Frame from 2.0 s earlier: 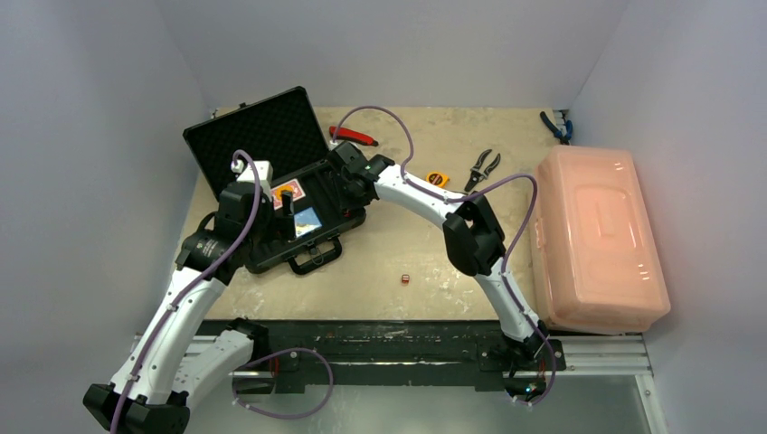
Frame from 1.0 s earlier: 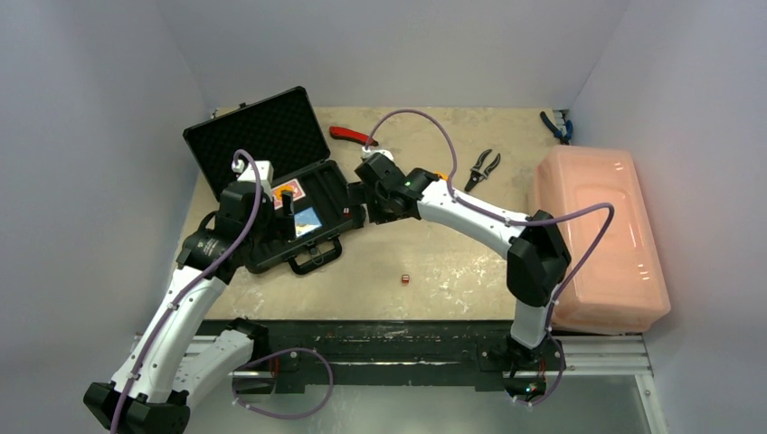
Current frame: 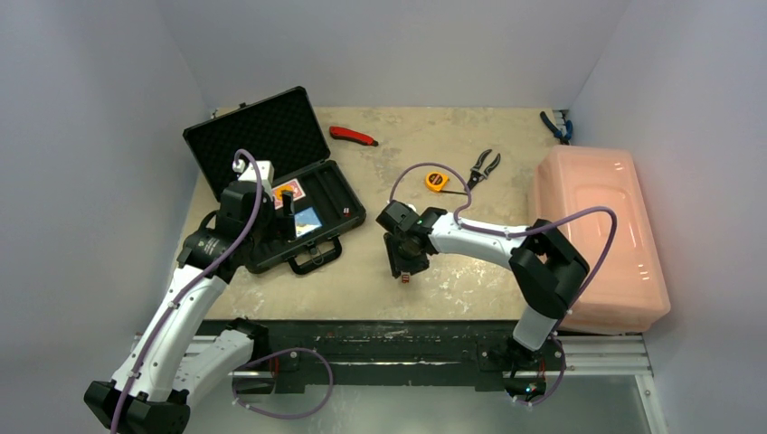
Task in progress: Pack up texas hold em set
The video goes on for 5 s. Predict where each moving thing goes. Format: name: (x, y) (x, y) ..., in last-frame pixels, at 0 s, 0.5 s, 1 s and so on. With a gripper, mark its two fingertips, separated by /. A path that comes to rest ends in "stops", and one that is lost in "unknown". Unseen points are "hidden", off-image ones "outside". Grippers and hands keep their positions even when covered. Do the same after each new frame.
robot's right gripper: (396, 275)/(410, 272) (398, 275)/(407, 273) (397, 275)/(409, 273) (403, 274)/(416, 271) (406, 277)/(417, 275) (408, 278)/(415, 277) (403, 271)/(409, 270) (380, 244)/(386, 242) (362, 214)/(368, 212) (351, 206)/(357, 204) (348, 199)/(354, 197)

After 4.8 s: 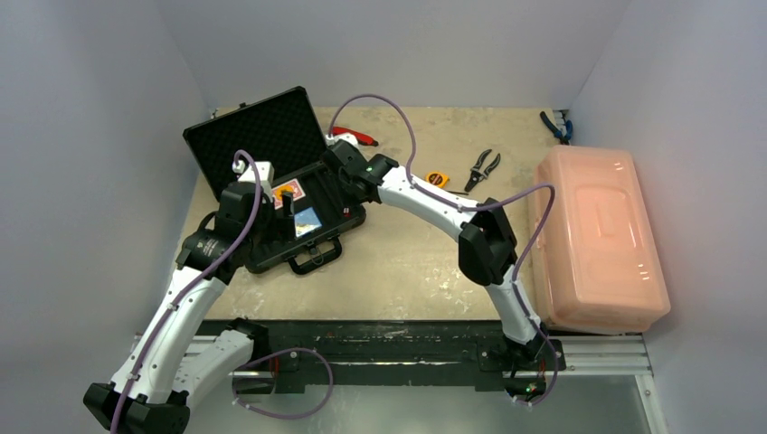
black poker case: (278, 180) (278, 180) (278, 180) (278, 180) (278, 180) (278, 180) (278, 180) (278, 180) (278, 180) (281, 181) (299, 185)
red die: hidden hidden hidden hidden hidden hidden hidden (352, 207) (352, 207) (355, 211) (372, 219)
robot's right gripper: (349, 200)/(355, 198) (354, 206)/(359, 204) (355, 207)/(360, 204) (351, 206)/(356, 204) (351, 206)/(356, 204) (349, 209)/(362, 204) (352, 200)/(366, 195) (354, 185)/(366, 181) (348, 195)/(359, 192) (353, 198)/(354, 198) (372, 209)/(374, 208)

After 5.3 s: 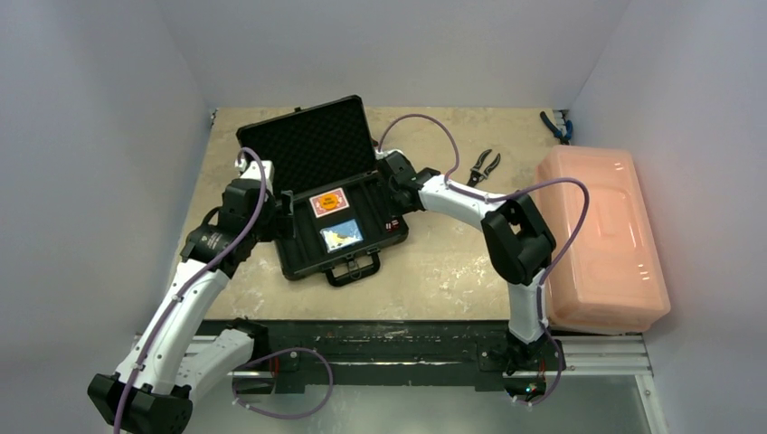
black poker case: (324, 187) (328, 175) (330, 175) (331, 175) (331, 175) (331, 175) (331, 175) (331, 175) (335, 175) (340, 176) (346, 178)
red die: (395, 223) (399, 209) (402, 208) (403, 207) (403, 207) (403, 207) (403, 207) (403, 207) (405, 210) (409, 213) hidden
robot's left gripper: (252, 223)/(289, 223) (253, 223)/(289, 223) (254, 219)/(290, 219) (240, 168)/(280, 163) (228, 137)/(256, 122) (232, 138)/(250, 121) (218, 126)/(228, 107) (234, 142)/(243, 125) (251, 142)/(262, 128) (264, 136)/(270, 126) (275, 127)/(278, 121)
robot's right gripper: (398, 210)/(400, 210) (399, 197)/(406, 194) (405, 185)/(420, 181) (413, 200)/(430, 198) (410, 251)/(425, 248) (412, 269)/(425, 267) (409, 274)/(420, 272) (404, 279)/(413, 277) (405, 285)/(412, 283) (401, 282)/(408, 280) (398, 282)/(406, 280)

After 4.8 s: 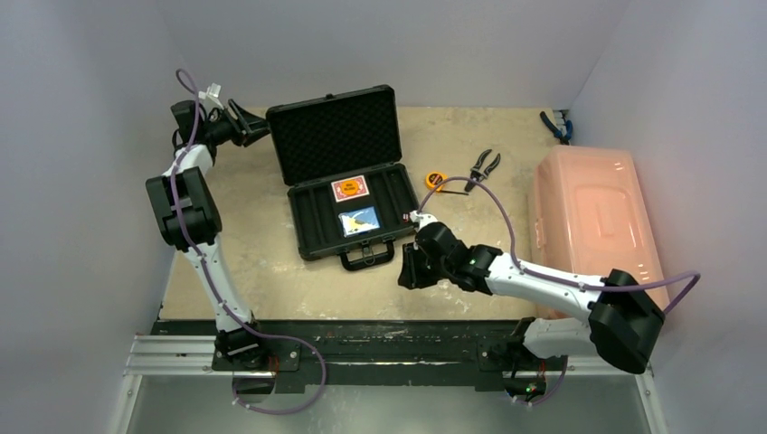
black poker case: (344, 176) (350, 181) (352, 185) (353, 190) (353, 194) (358, 209) (358, 210) (358, 210) (356, 216) (352, 224) (349, 232)
robot's left gripper: (270, 130)/(274, 123) (288, 119)/(288, 115) (295, 122)/(296, 119) (302, 131)/(303, 130) (302, 135)/(305, 134) (299, 131)/(302, 131) (296, 133)/(312, 132) (294, 164)/(315, 158) (292, 179)/(315, 172) (288, 201)/(310, 192) (277, 240)/(301, 228)
robot's right gripper: (399, 281)/(406, 279) (392, 272)/(399, 271) (390, 263)/(398, 261) (399, 264)/(407, 263) (407, 270)/(414, 268) (407, 270)/(415, 269) (406, 272)/(417, 271) (412, 252)/(425, 253) (403, 238)/(415, 238) (409, 230)/(419, 229) (404, 220)/(414, 219)

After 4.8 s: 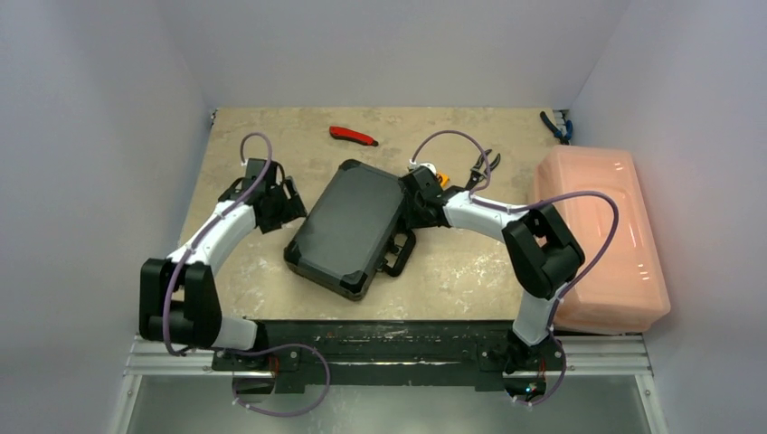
robot's left gripper: (283, 226)/(306, 216) (264, 238)/(293, 225) (296, 211)/(321, 210) (338, 198)/(358, 204) (352, 206)/(364, 210) (358, 229)/(368, 233) (354, 237)/(364, 241) stops
robot's right gripper: (408, 224)/(418, 223) (403, 215)/(414, 214) (420, 216)/(438, 216) (429, 240)/(443, 241) (432, 261)/(444, 262) (422, 260)/(430, 261) (415, 257)/(419, 257) (410, 250)/(412, 250) (407, 245)/(408, 245) (403, 243)/(404, 243) (395, 242)/(396, 242)

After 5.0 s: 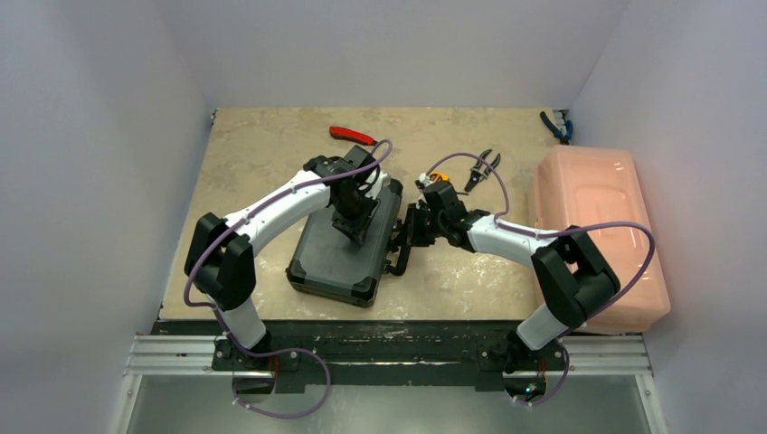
black poker case: (348, 237) (346, 237) (344, 236) (344, 236) (344, 236) (344, 236) (342, 236) (342, 236) (342, 236) (327, 236) (285, 237)
robot's left gripper: (355, 238)/(364, 242) (355, 238)/(363, 242) (353, 238)/(361, 241) (353, 238)/(361, 241) (354, 238)/(360, 241) (354, 238)/(360, 241) (352, 238)/(358, 241) (333, 223)/(350, 231) (291, 195)/(323, 205) (264, 185)/(300, 189) (256, 183)/(292, 186)
robot's right gripper: (394, 243)/(395, 243) (390, 247)/(391, 248) (387, 238)/(388, 238) (390, 246)/(391, 246) (394, 247)/(394, 247) (393, 249)/(393, 249) (390, 247)/(391, 247) (398, 237)/(400, 237) (392, 218)/(398, 218) (383, 224)/(391, 223) (329, 229)/(338, 228)

